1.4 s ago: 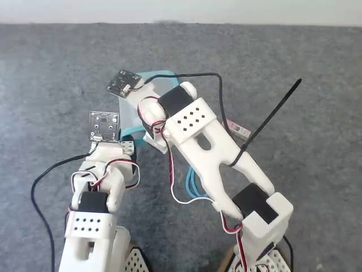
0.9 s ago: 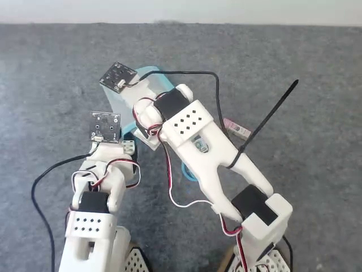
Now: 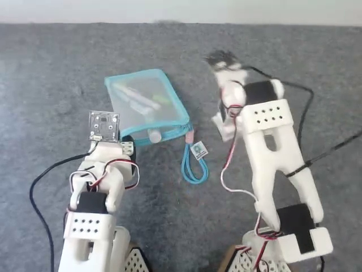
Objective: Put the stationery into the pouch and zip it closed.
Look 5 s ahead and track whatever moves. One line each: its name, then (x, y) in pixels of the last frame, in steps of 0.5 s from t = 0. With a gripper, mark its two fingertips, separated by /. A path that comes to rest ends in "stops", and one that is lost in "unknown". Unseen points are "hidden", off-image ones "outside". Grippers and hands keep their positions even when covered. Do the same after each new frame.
translucent mesh pouch with blue trim: (149, 107) (150, 110) (151, 112) (151, 114) (151, 114) (151, 114) (151, 114) (151, 114) (148, 112) (140, 110) (140, 109)
pink eraser: (236, 129) hidden hidden hidden hidden (242, 121) (205, 141) (166, 157) (157, 138) (153, 132) (152, 130)
lime green pen: (141, 94) (144, 97) (147, 100) (149, 101) (149, 101) (149, 101) (149, 101) (149, 101) hidden (123, 91) (124, 92)
white pen: (139, 97) (141, 100) (143, 102) (144, 104) (144, 104) (144, 104) (144, 104) (144, 104) hidden (122, 100) (123, 100)
right gripper: (219, 105)/(235, 100) (224, 113)/(238, 106) (229, 121)/(241, 112) (233, 125)/(243, 116) (236, 122)/(245, 114) (239, 118)/(247, 113) (201, 139)/(208, 133) (160, 155)/(167, 149) (152, 134)/(158, 127) (148, 129)/(154, 122) (151, 126)/(157, 120)

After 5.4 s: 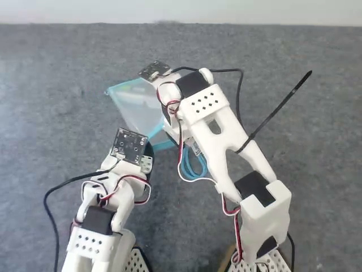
translucent mesh pouch with blue trim: (155, 110) (156, 112) (163, 114) (168, 115) (169, 115) (161, 114) (160, 114) (164, 117) (154, 117) (150, 117) (150, 117)
green and white glue stick: hidden hidden (173, 106) (182, 107) (187, 107) hidden hidden (187, 124) (176, 124) (172, 125) (171, 125)
pink eraser: hidden hidden hidden (200, 141) (197, 141) hidden hidden (164, 116) (154, 117) (150, 117) (149, 117)
lime green pen: (144, 91) (144, 92) (157, 95) (165, 97) (166, 96) (153, 94) (153, 95) (159, 96) (156, 96) (153, 96) (152, 96)
white pen: (143, 99) (144, 100) (154, 99) (161, 100) (163, 100) (151, 100) (151, 101) (159, 102) (154, 103) stops
left gripper: (145, 139)/(149, 141) (147, 141)/(150, 143) (153, 142)/(157, 145) (153, 143)/(157, 145) (153, 143)/(157, 145) (153, 143)/(157, 145) (147, 142)/(150, 144) (136, 141)/(140, 144) (118, 138)/(122, 139) (112, 138)/(117, 139) (111, 138)/(116, 139)
right gripper: (166, 124)/(173, 118) (162, 126)/(169, 120) (192, 134)/(198, 128) (197, 138)/(204, 132) (186, 133)/(193, 126) (168, 120)/(176, 114) (176, 122)/(188, 116) (198, 136)/(216, 128) (207, 156)/(226, 147) (205, 162)/(224, 153) (204, 159)/(223, 150)

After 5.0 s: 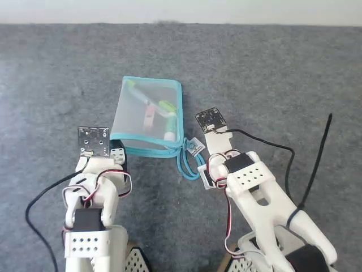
translucent mesh pouch with blue trim: (150, 117) (149, 117) (149, 117) (149, 117) (149, 117) (148, 117) (148, 117) (149, 116) (151, 116) (154, 114) (157, 113)
green and white glue stick: (171, 125) (171, 125) (171, 125) (171, 125) (171, 125) (171, 125) (171, 125) (172, 124) (173, 123) (177, 122) (181, 120)
pink eraser: (149, 117) (149, 117) (149, 117) (149, 117) (149, 117) (149, 117) (149, 117) (150, 117) (152, 115) (155, 114) (158, 113)
left gripper: (111, 138)/(116, 139) (111, 138)/(115, 139) (110, 138)/(115, 139) (110, 138)/(114, 139) (110, 138)/(114, 139) (110, 138)/(114, 139) (110, 138)/(114, 139) (112, 137)/(116, 139) (115, 137)/(119, 138) (119, 137)/(124, 138) (124, 137)/(129, 138)
right gripper: (204, 159)/(223, 150) (197, 156)/(217, 146) (190, 154)/(211, 142) (185, 154)/(205, 142) (190, 164)/(200, 157) (201, 172)/(209, 167) (212, 173)/(220, 165) (205, 165)/(224, 155) (186, 154)/(223, 140) (185, 149)/(214, 137) (189, 145)/(203, 138)

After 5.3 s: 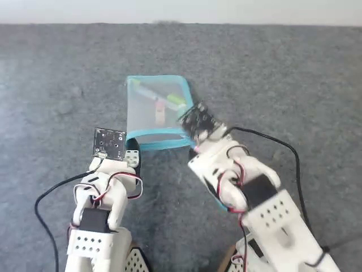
translucent mesh pouch with blue trim: (159, 112) (177, 120) (195, 129) (198, 130) (186, 128) (178, 129) (175, 128) (175, 128) (175, 127) (173, 124) (176, 113)
green and white glue stick: (183, 120) hidden hidden hidden (173, 124) (167, 123) (163, 122) (163, 122) (163, 122) (161, 121) (165, 112)
pink eraser: (160, 112) (177, 115) (193, 117) (203, 119) (181, 112) (174, 109) (169, 107) (169, 107) (169, 107) (166, 105) (168, 97)
lime green pen: (158, 92) (181, 102) (204, 112) (210, 114) (200, 112) (192, 111) (187, 110) (187, 110) (186, 110) (183, 109) (184, 100)
white pen: (158, 99) (179, 107) (200, 116) (213, 121) (194, 118) (188, 118) (183, 117) (183, 117) (182, 118) (180, 116) (181, 106)
left gripper: (127, 137)/(132, 138) (136, 140)/(140, 142) (144, 143)/(149, 145) (142, 143)/(147, 145) (130, 140)/(135, 142) (126, 140)/(131, 142) (126, 141)/(130, 142) (126, 141)/(130, 142) (126, 141)/(130, 142) (127, 140)/(133, 143) (127, 135)/(143, 138)
right gripper: (191, 143)/(196, 138) (187, 149)/(192, 144) (184, 154)/(189, 149) (177, 154)/(183, 149) (166, 168)/(170, 162) (160, 180)/(175, 155) (170, 175)/(197, 138) (175, 168)/(203, 132) (175, 163)/(192, 140) (178, 156)/(186, 149) (186, 144)/(191, 139)

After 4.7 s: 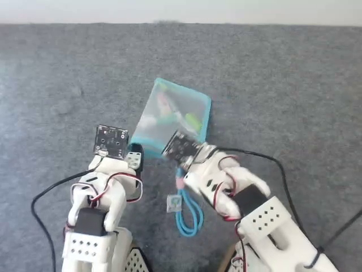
translucent mesh pouch with blue trim: (172, 121) (178, 108) (179, 102) (179, 107) (179, 112) (178, 116) (182, 115) (189, 112) (195, 109) (198, 103) (198, 100)
green and white glue stick: (161, 120) (169, 106) hidden hidden hidden hidden hidden (179, 109) (184, 106) (189, 103) (192, 104)
pink eraser: (164, 104) (171, 92) hidden hidden (176, 94) hidden hidden (186, 93) (188, 91) (187, 86) (185, 82)
lime green pen: (181, 107) (187, 95) (189, 91) (189, 92) hidden hidden hidden (199, 98) (202, 95) (200, 87) (197, 82)
white pen: (178, 113) (183, 101) hidden hidden hidden hidden hidden (195, 103) (198, 100) (199, 95) (199, 91)
left gripper: (127, 139)/(136, 143) (126, 132)/(148, 135) (147, 143)/(179, 155) (155, 147)/(184, 159) (161, 150)/(187, 164) (166, 150)/(182, 159) (167, 148)/(172, 150) (164, 148)/(168, 150) (161, 146)/(165, 148) (155, 143)/(159, 145) (153, 143)/(158, 145)
right gripper: (182, 152)/(188, 147) (188, 138)/(193, 133) (184, 128)/(189, 123) (183, 134)/(188, 129) (182, 140)/(187, 135) (179, 146)/(184, 141) (183, 147)/(188, 143) (194, 148)/(199, 143) (205, 143)/(210, 139) (217, 138)/(222, 134) (223, 132)/(229, 128)

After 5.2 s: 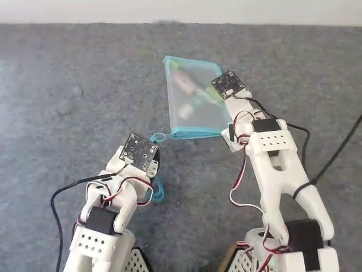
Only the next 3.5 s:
translucent mesh pouch with blue trim: (197, 99) (185, 104) (175, 108) stops
green and white glue stick: (192, 105) (188, 118) (184, 128) stops
pink eraser: (184, 82) (174, 83) (167, 85) stops
lime green pen: (196, 81) (187, 84) (180, 87) stops
white pen: (199, 91) (187, 92) (178, 93) stops
left gripper: (153, 143)/(158, 146) (140, 139)/(153, 142) (127, 135)/(148, 137) (123, 129)/(144, 131) (120, 124)/(142, 126) (120, 126)/(143, 128) (125, 135)/(146, 138) (119, 163)/(139, 165)
right gripper: (225, 130)/(230, 126) (231, 126)/(243, 121) (239, 119)/(257, 114) (242, 120)/(264, 116) (246, 125)/(271, 122) (256, 148)/(283, 142) (254, 161)/(283, 156) (251, 181)/(277, 175)

